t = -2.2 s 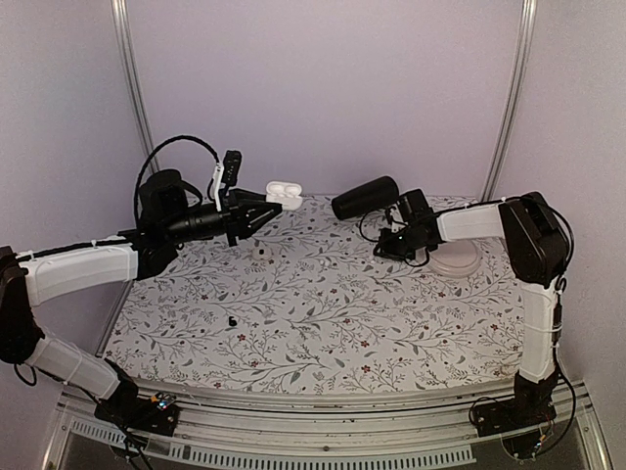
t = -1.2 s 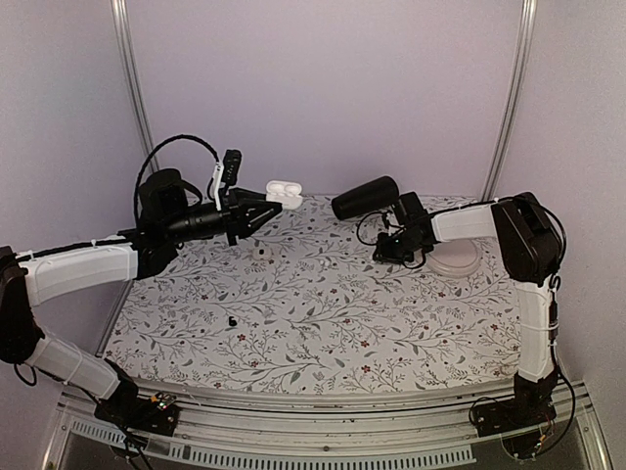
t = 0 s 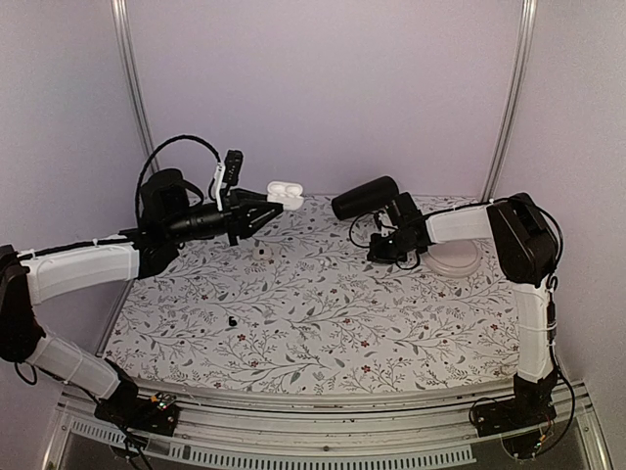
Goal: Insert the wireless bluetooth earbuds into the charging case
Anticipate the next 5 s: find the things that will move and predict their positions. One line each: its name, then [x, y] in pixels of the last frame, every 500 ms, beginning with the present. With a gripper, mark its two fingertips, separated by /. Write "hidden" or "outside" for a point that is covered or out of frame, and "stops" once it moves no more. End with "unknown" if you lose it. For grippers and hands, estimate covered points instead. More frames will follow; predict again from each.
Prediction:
white charging case: [285, 195] [292, 202] [296, 220] [301, 229] [302, 227] [301, 218] [304, 204] [309, 202] [317, 201] [322, 203] [326, 207]
white earbud: hidden [378, 229] [356, 206] [317, 225] [309, 226] hidden [330, 199] [332, 203] [335, 205] [340, 202] [340, 201]
robot's left gripper: [278, 202]/[280, 207] [285, 208]/[287, 215] [288, 223]/[288, 234] [294, 233]/[293, 245] [298, 231]/[297, 243] [296, 224]/[299, 234] [295, 210]/[301, 220] [302, 210]/[310, 218] [313, 208]/[320, 216] [316, 210]/[323, 218] [320, 212]/[327, 220]
robot's right gripper: [370, 257]/[371, 257] [378, 228]/[379, 228] [358, 203]/[358, 202] [324, 228]/[324, 227] [308, 227]/[308, 226] [314, 219]/[314, 218] [333, 194]/[334, 194] [338, 199]/[338, 199] [340, 203]/[340, 204] [344, 199]/[345, 200] [345, 198]/[346, 199]

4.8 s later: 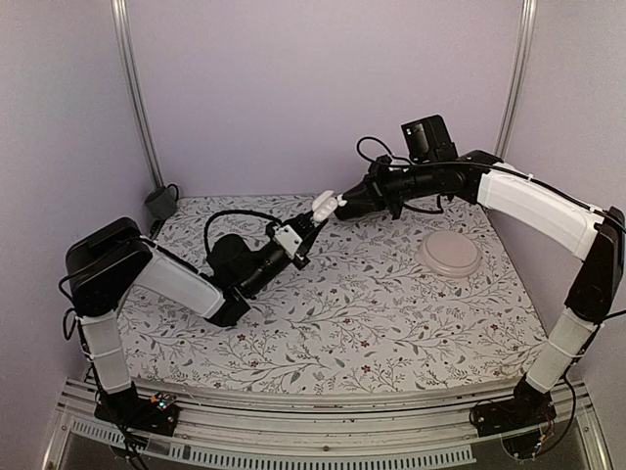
white charging case: [325, 206] [328, 208] [330, 210] [332, 214] [332, 217] [333, 217] [336, 214] [336, 218] [335, 219] [325, 212] [319, 205]
white earbud: [341, 201] [339, 201] [339, 207] [341, 211] [340, 215] [340, 215] [344, 212] [343, 216] [341, 217] [331, 210] [326, 203]
robot's left gripper: [319, 213]/[326, 221] [322, 214]/[329, 223] [323, 217]/[330, 225] [325, 219]/[332, 228] [326, 222]/[333, 230] [328, 223]/[335, 231] [331, 220]/[338, 228] [331, 224]/[338, 232] [329, 225]/[335, 232] [317, 220]/[322, 225] [312, 206]/[313, 211]
robot's right gripper: [345, 198]/[346, 199] [343, 199]/[343, 200] [343, 207]/[344, 208] [345, 210]/[346, 211] [343, 214]/[343, 215] [340, 213]/[343, 217] [340, 209]/[345, 215] [340, 211]/[347, 221] [337, 213]/[346, 223] [343, 186]/[351, 192] [333, 204]/[337, 202]

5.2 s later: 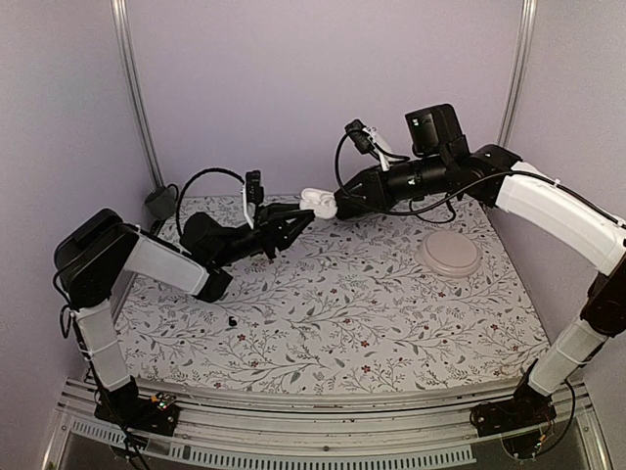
white charging case: [318, 203] [315, 199] [315, 200] [315, 200] [315, 201] [315, 204] [317, 208] [318, 218] stops
white earbud: [325, 201] [322, 197] [322, 198] [322, 198] [322, 199] [323, 202] [324, 207] [325, 217] [324, 221] stops
robot's left gripper: [311, 209]/[312, 213] [308, 205]/[308, 210] [308, 205]/[308, 211] [308, 206]/[308, 211] [308, 206]/[308, 211] [308, 206]/[308, 212] [309, 212]/[309, 217] [311, 219]/[308, 225] [310, 220]/[307, 226] stops
robot's right gripper: [336, 197]/[340, 195] [331, 191]/[335, 189] [327, 188]/[331, 185] [324, 194]/[326, 192] [324, 196]/[325, 195] [327, 202]/[328, 201] [326, 209]/[330, 206] [329, 221]/[331, 218] [326, 226]/[328, 222] [326, 225]/[327, 224] [329, 216]/[330, 215]

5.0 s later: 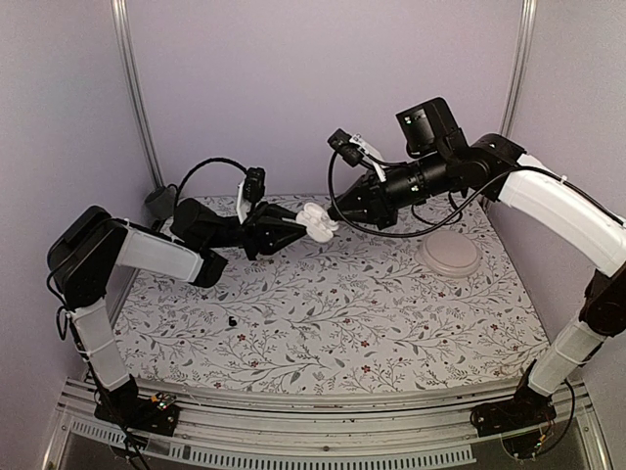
white charging case: [317, 222] [318, 217] [321, 221] [321, 222] [320, 222] [319, 220] [317, 213] [313, 209] [308, 201] stops
robot's left gripper: [308, 223]/[305, 230] [310, 219]/[306, 225] [313, 223]/[309, 228] [313, 223]/[309, 229] [313, 224]/[309, 230] [311, 221]/[307, 228] [310, 216]/[307, 222] [306, 215]/[303, 222] [301, 205]/[299, 213] stops
robot's right gripper: [329, 216]/[330, 215] [320, 203]/[321, 202] [315, 208]/[315, 207] [316, 212]/[316, 211] [312, 215]/[312, 214] [310, 211]/[311, 210] [311, 203]/[313, 201] [310, 193]/[312, 192] [302, 191]/[304, 189] [299, 195]/[300, 194] [295, 197]/[296, 195]

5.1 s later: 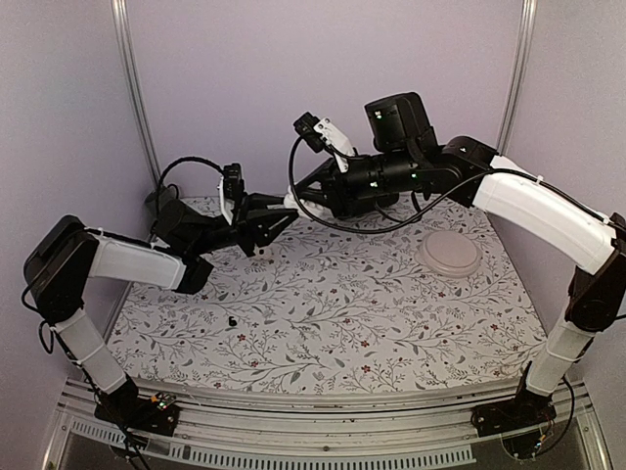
white charging case: [304, 201] [299, 199] [297, 200] [268, 197] [246, 192] [244, 193] [248, 196] [251, 198] [255, 202] [259, 204] [260, 204]
white earbud: hidden [290, 197] [289, 199] [260, 196] [237, 191] [237, 192] [241, 195] [243, 196] [247, 200] [251, 202] [252, 202]
robot's left gripper: [297, 204]/[297, 212] [293, 204]/[292, 212] [290, 203]/[290, 211] [258, 203]/[259, 209] [235, 196]/[237, 203] [238, 199]/[240, 206] [243, 203]/[244, 209] [244, 203]/[245, 209] [246, 206]/[247, 211] [252, 209]/[253, 214] [254, 209]/[255, 214]
robot's right gripper: [293, 197]/[294, 196] [293, 201]/[298, 195] [319, 180]/[327, 174] [334, 210]/[344, 208] [328, 255]/[337, 254] [325, 257]/[334, 256] [324, 262]/[333, 259] [325, 280]/[327, 279] [360, 291]/[363, 292] [375, 309]/[383, 312] [381, 299]/[389, 299]

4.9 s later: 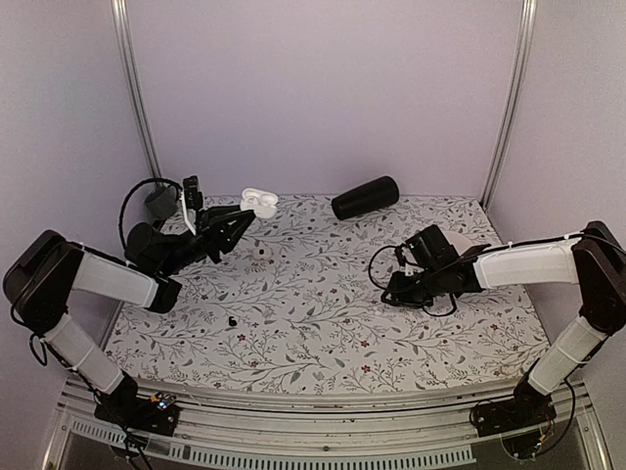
robot's right gripper: [382, 299]/[391, 300] [388, 306]/[391, 306] [371, 317]/[373, 317] [361, 306]/[365, 306] [361, 304]/[365, 303] [360, 307]/[365, 305] [361, 309]/[366, 307] [362, 309]/[367, 307] [362, 309]/[369, 306] [364, 304]/[371, 301] [368, 302]/[369, 301]

